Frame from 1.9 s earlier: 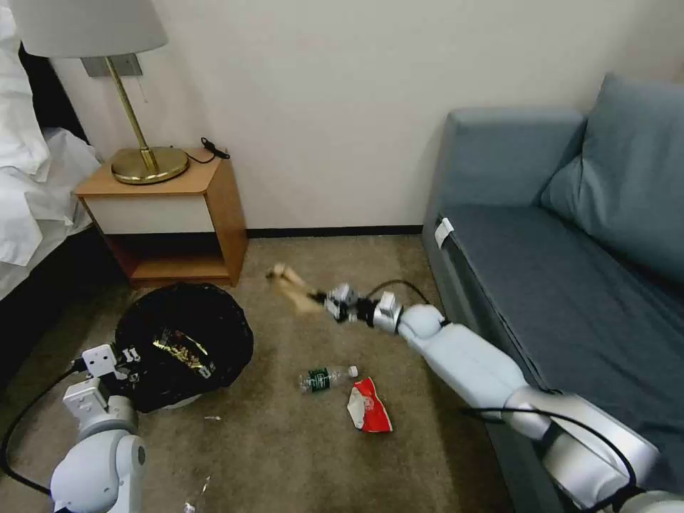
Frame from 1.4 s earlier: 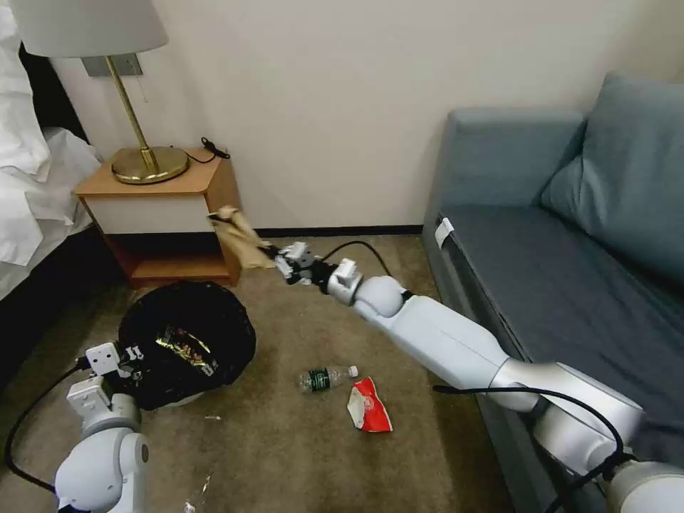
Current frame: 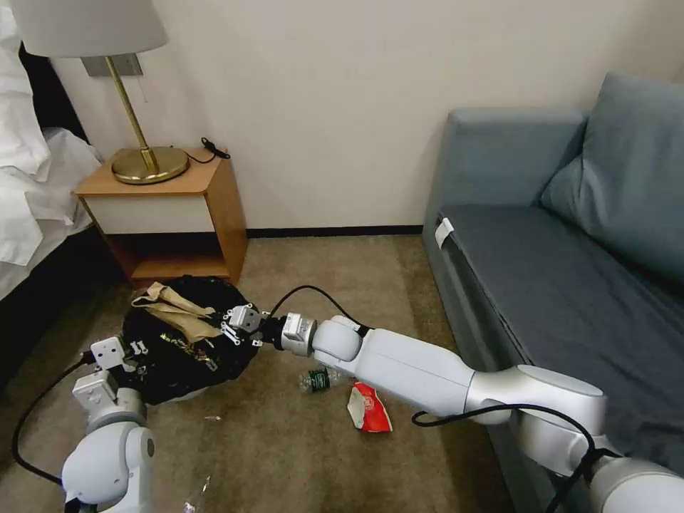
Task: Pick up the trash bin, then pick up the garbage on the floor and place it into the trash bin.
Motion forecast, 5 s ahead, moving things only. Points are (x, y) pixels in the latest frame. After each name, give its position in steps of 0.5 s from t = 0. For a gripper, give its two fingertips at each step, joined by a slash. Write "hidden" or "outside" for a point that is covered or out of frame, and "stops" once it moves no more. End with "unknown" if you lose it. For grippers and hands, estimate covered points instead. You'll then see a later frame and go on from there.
brown paper bag: (176, 312) (190, 306) (195, 333) (200, 360) (200, 367) (200, 368) stops
black and gold snack wrapper: (189, 347) (190, 347) (184, 351) (178, 355) (175, 356) (173, 357) (175, 358) (175, 360) (173, 363) stops
robot's left gripper: (131, 335)/(133, 334) (131, 334)/(134, 333) (132, 334)/(134, 334) (130, 337)/(132, 336) (125, 338)/(128, 337) (127, 339)/(130, 338) (130, 341)/(132, 340) (130, 343)/(133, 342) (129, 343)/(131, 342) (118, 346)/(120, 345) (119, 347)/(122, 346)
robot's right gripper: (203, 319)/(203, 320) (211, 308)/(204, 323) (219, 287)/(201, 326) (245, 229)/(218, 267) (314, 248)/(287, 275) (363, 323)/(329, 334) (379, 373)/(343, 380) (379, 387)/(344, 395) (384, 398)/(350, 408) (380, 406)/(347, 417) (376, 398)/(353, 406)

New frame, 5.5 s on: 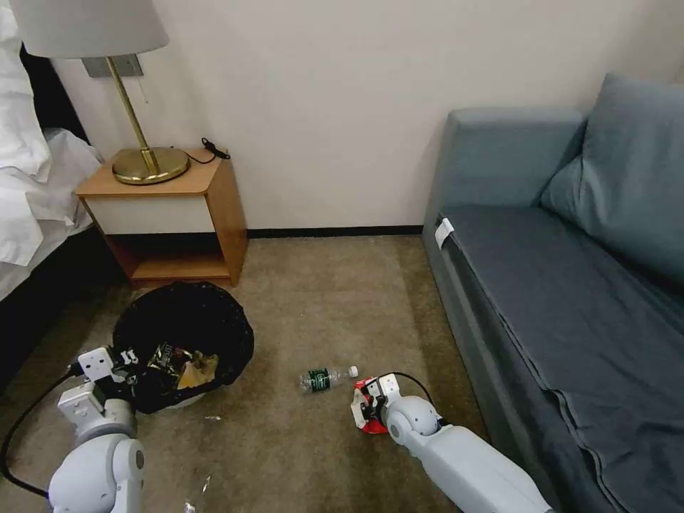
trash bin with black liner: (184, 346) (184, 346) (185, 347) (191, 347) (193, 351) (194, 352) (197, 350) (200, 347) stops
brown paper bag: (197, 371) (197, 371) (198, 370) (204, 370) (206, 373) (207, 375) (210, 374) (212, 372) (212, 372) hidden (213, 369)
red and white paper wrapper: (370, 407) (368, 403) (371, 391) (367, 347) (329, 284) (268, 268) (222, 283) (193, 303) (189, 325) (186, 347) (187, 361)
black and gold snack wrapper: (169, 361) (169, 360) (171, 361) (178, 361) (181, 364) (181, 367) (184, 365) (185, 363) hidden hidden (186, 356)
robot's left gripper: (121, 343)/(124, 342) (122, 342)/(125, 341) (126, 342)/(128, 341) (134, 342)/(137, 341) (136, 349)/(138, 348) (140, 349)/(142, 348) (141, 346)/(143, 345) (145, 342)/(147, 341) stops
robot's right gripper: (369, 404)/(363, 406) (364, 400)/(364, 400) (369, 393)/(369, 393) (369, 346)/(369, 346) (322, 278)/(321, 278) (262, 267)/(262, 267) (213, 287)/(213, 287) (188, 314)/(188, 314) (202, 321)/(188, 330) (214, 315)/(179, 337) (230, 299)/(198, 336)

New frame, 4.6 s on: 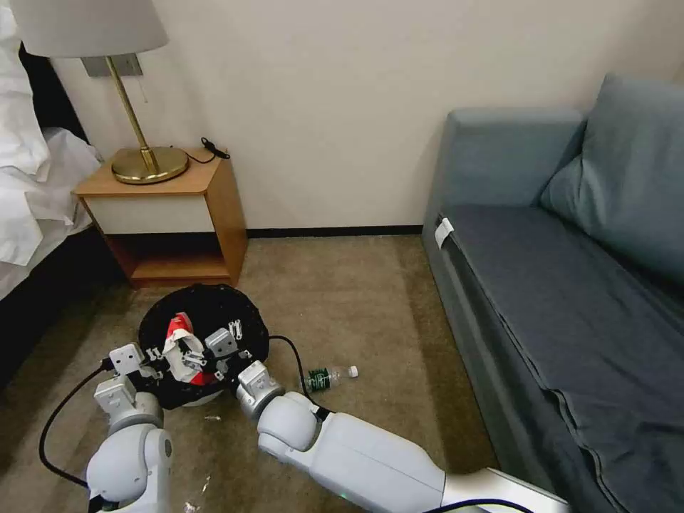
trash bin with black liner: (203, 345) (199, 344) (197, 346) (195, 348) (193, 350) (193, 354) (195, 358) stops
brown paper bag: hidden (213, 369) (211, 370) (210, 371) (210, 372) (209, 376) (211, 380) stops
red and white paper wrapper: (185, 350) (187, 363) (184, 368) (181, 372) (180, 375) (179, 380) (181, 384) stops
black and gold snack wrapper: hidden (186, 356) (184, 358) (183, 361) (182, 362) (181, 367) (183, 370) stops
robot's left gripper: (146, 342)/(148, 341) (142, 341)/(144, 340) (142, 344)/(144, 343) (139, 347)/(141, 346) (135, 346)/(137, 345) (133, 352)/(135, 351) (137, 355)/(139, 354) (137, 358)/(140, 357) stops
robot's right gripper: (216, 315)/(178, 340) (228, 289)/(200, 328) (222, 265)/(192, 304) (275, 247)/(248, 280) (315, 272)/(302, 308) (320, 342)/(324, 380) (314, 361)/(319, 400) (321, 364)/(323, 402) (320, 355)/(319, 391) (325, 363)/(325, 398) (323, 363)/(320, 398)

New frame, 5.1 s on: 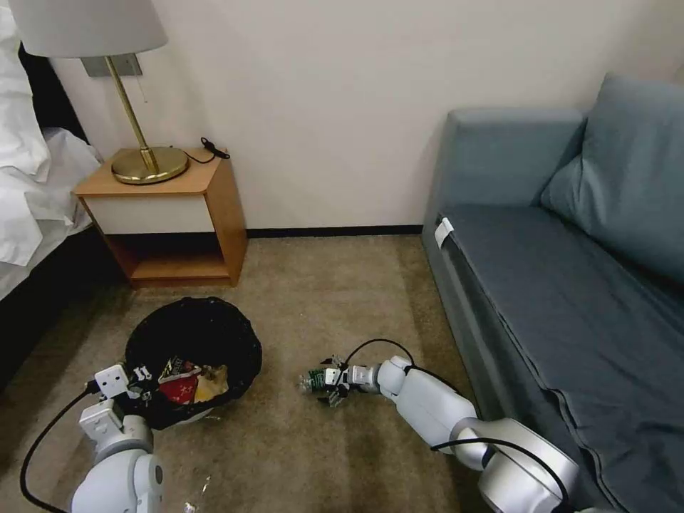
trash bin with black liner: (193, 361) (193, 360) (195, 359) (197, 357) (198, 355) (200, 345) stops
brown paper bag: (210, 383) (210, 382) (212, 380) (214, 378) (215, 376) (217, 367) (217, 369) stops
red and white paper wrapper: (180, 387) (180, 386) (182, 384) (184, 382) (185, 380) (186, 371) stops
plastic bottle with green label: (326, 378) (330, 384) (325, 369) (320, 354) (306, 312) (247, 249) (175, 265) (173, 297) (176, 326) (196, 344) (217, 361)
black and gold snack wrapper: (182, 373) (182, 372) (183, 370) (185, 368) (186, 367) (187, 357) stops
robot's left gripper: (133, 360)/(136, 359) (134, 359)/(136, 358) (136, 359)/(138, 358) (137, 358)/(139, 357) (139, 350)/(141, 349) (142, 342)/(144, 341) stops
robot's right gripper: (323, 364)/(320, 399) (328, 373)/(325, 398) (327, 379)/(325, 388) (323, 375)/(322, 383) (297, 292)/(293, 300) (246, 246)/(240, 254) (179, 265)/(171, 275) (168, 310)/(160, 322) (180, 303)/(157, 339) (190, 299)/(162, 343) (190, 279)/(162, 322)

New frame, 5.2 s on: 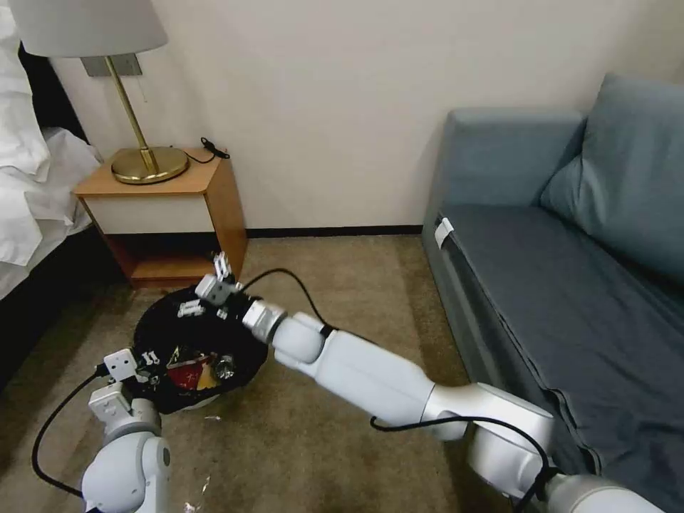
trash bin with black liner: (200, 348) (200, 345) (200, 339) (202, 332) (202, 328) (199, 322) (196, 315) (198, 316) (201, 319) stops
brown paper bag: (214, 373) (214, 368) (212, 362) (214, 356) (216, 349) (216, 338) hidden hidden hidden hidden hidden
red and white paper wrapper: (186, 374) (185, 370) (186, 364) (189, 358) (190, 354) (193, 346) hidden hidden hidden hidden hidden
plastic bottle with green label: (223, 367) (223, 363) (223, 358) (227, 351) (228, 345) (225, 332) (219, 321) stops
black and gold snack wrapper: (188, 360) (187, 356) (187, 350) (190, 344) (194, 340) (200, 335) (201, 329) hidden hidden hidden hidden
robot's left gripper: (142, 345)/(144, 344) (141, 342)/(143, 342) (142, 334)/(144, 334) (144, 328)/(147, 327) (147, 328)/(149, 328) (143, 334)/(144, 332) (145, 330)/(147, 328) (154, 334)/(156, 332) (146, 345)/(161, 325) (132, 341)/(163, 312) (145, 287)/(192, 278)
robot's right gripper: (197, 249)/(165, 291) (261, 201)/(223, 231) (396, 216)/(355, 225) (421, 253)/(378, 258) (426, 255)/(384, 259) (426, 257)/(384, 262) (425, 259)/(382, 266) (425, 263)/(383, 271) (423, 265)/(380, 274) (422, 268)/(380, 277) (425, 272)/(382, 276)

